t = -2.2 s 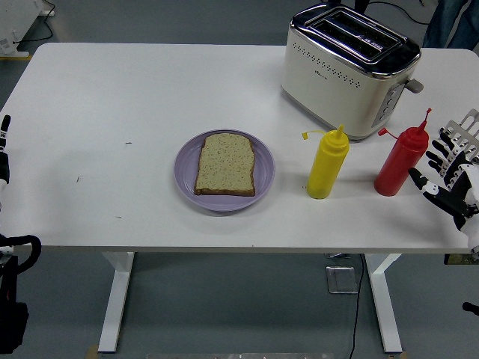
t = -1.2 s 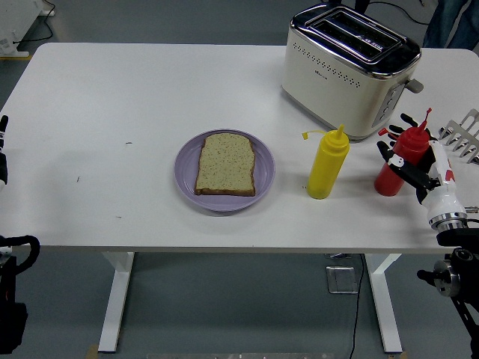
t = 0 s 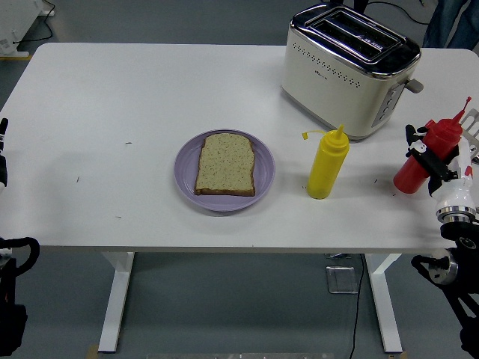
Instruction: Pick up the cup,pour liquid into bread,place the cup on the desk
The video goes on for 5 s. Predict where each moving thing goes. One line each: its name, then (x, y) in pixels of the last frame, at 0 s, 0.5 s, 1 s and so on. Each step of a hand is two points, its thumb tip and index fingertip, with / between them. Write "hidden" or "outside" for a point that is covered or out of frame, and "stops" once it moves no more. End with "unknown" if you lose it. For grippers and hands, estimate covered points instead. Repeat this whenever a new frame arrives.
red squeeze bottle: (429, 153) (433, 100) (400, 43) (362, 31) (331, 31) (331, 20) (319, 29) (316, 23) (377, 18) (463, 46) (449, 96)
right robot hand: (409, 127)/(418, 129) (400, 79)/(411, 79) (372, 64)/(384, 19) (339, 61)/(328, 10) (309, 62)/(291, 19) (307, 51)/(291, 7) (297, 61)/(279, 18) (293, 51)/(279, 19) (353, 18)/(351, 3) (445, 6)/(454, 7) (439, 58)/(450, 61)

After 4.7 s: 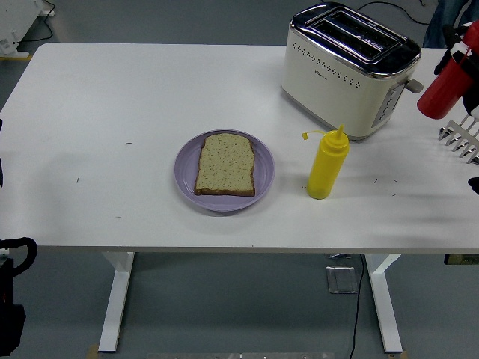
red squeeze bottle: (454, 70) (445, 113) (427, 140) (409, 148) (409, 153) (411, 154) (410, 156) (406, 156) stops
right robot hand: (446, 28)/(458, 30) (435, 79)/(445, 82) (409, 110)/(418, 114) (390, 122)/(397, 125) (390, 126)/(397, 129) (394, 127)/(401, 131) (394, 130)/(401, 133) (386, 134)/(393, 134) (378, 137)/(389, 134) (377, 139)/(387, 129) (381, 141)/(406, 118)

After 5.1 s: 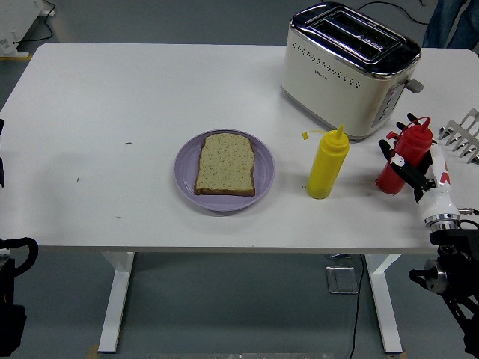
right robot hand: (382, 141)/(409, 115) (386, 149)/(417, 120) (400, 164)/(431, 132) (415, 168)/(445, 133) outside outside outside outside outside outside outside

